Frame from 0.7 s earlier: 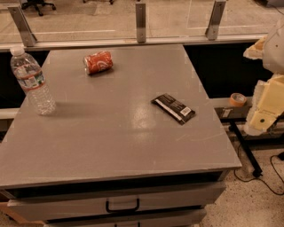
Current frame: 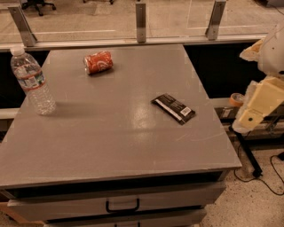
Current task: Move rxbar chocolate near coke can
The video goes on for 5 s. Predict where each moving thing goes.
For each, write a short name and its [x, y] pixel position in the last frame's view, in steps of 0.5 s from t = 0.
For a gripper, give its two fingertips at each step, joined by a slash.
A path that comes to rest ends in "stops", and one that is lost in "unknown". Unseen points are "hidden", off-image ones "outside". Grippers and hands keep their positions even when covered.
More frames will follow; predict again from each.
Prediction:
black rxbar chocolate bar: [173, 109] [173, 109] [173, 109] [173, 109] [173, 109] [173, 109] [172, 108] [170, 108] [160, 100] [146, 88] [134, 81]
robot gripper: [238, 129]/[241, 55] [216, 129]/[230, 65] [195, 129]/[218, 74] [176, 128]/[207, 80] [168, 124]/[200, 84] [165, 123]/[190, 93] [165, 120]/[183, 98] [168, 116]/[178, 102] [159, 104]/[166, 94] [145, 90]/[152, 80] [132, 83]/[139, 73]

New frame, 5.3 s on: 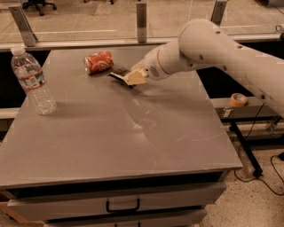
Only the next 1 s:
black rxbar chocolate bar: [126, 78] [120, 77] [119, 82]
robot gripper: [125, 79]/[131, 70] [116, 80]/[127, 65] [110, 87]/[131, 59]

